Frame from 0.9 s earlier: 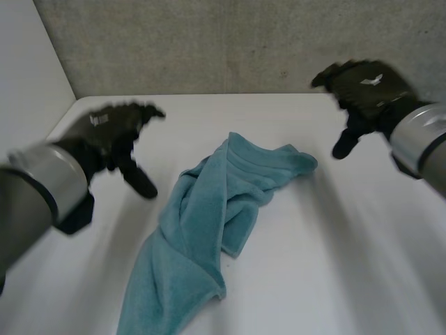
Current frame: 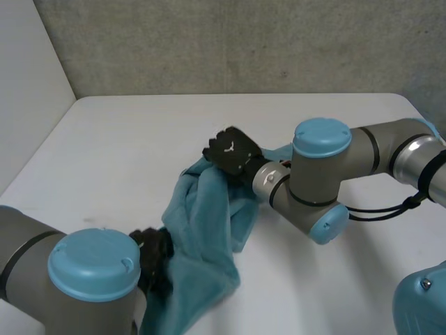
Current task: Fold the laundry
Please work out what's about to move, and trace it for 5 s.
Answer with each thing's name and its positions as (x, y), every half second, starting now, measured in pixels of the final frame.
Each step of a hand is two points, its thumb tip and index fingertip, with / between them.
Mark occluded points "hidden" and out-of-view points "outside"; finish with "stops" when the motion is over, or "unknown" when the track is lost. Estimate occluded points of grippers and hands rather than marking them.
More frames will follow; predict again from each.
teal towel: (208, 229) (203, 217) (199, 205) (199, 210) (203, 207) (220, 196) (208, 175) (200, 55) (204, 179) (198, 183) (199, 183)
left hand: (166, 288)/(167, 241) (130, 225)/(131, 194) (93, 162)/(95, 148) (87, 173)/(90, 156) (83, 181)/(86, 165) (83, 187)/(87, 172) (83, 179)/(90, 167) (45, 45)/(49, 35) (98, 195)/(107, 174) (121, 256)/(141, 202) (139, 259)/(151, 207)
right hand: (226, 174)/(208, 158) (259, 193)/(237, 160) (292, 212)/(267, 162) (311, 186)/(287, 146) (311, 187)/(288, 159) (345, 138)/(330, 116) (380, 184)/(364, 166) outside (375, 160)/(367, 139) (374, 163)/(368, 143) (379, 162)/(374, 142)

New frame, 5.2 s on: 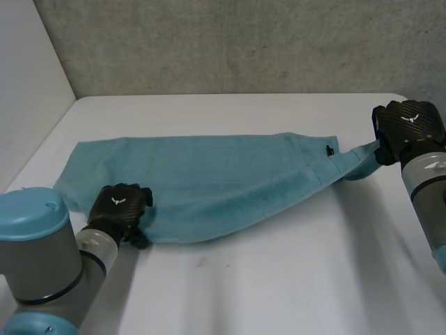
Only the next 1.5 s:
left hand: (144, 244)/(150, 204) (94, 211)/(90, 196) (96, 231)/(100, 200) (146, 269)/(157, 214)
right hand: (382, 160)/(378, 140) (395, 155)/(392, 136) (392, 162)/(389, 143) (390, 167)/(385, 147)

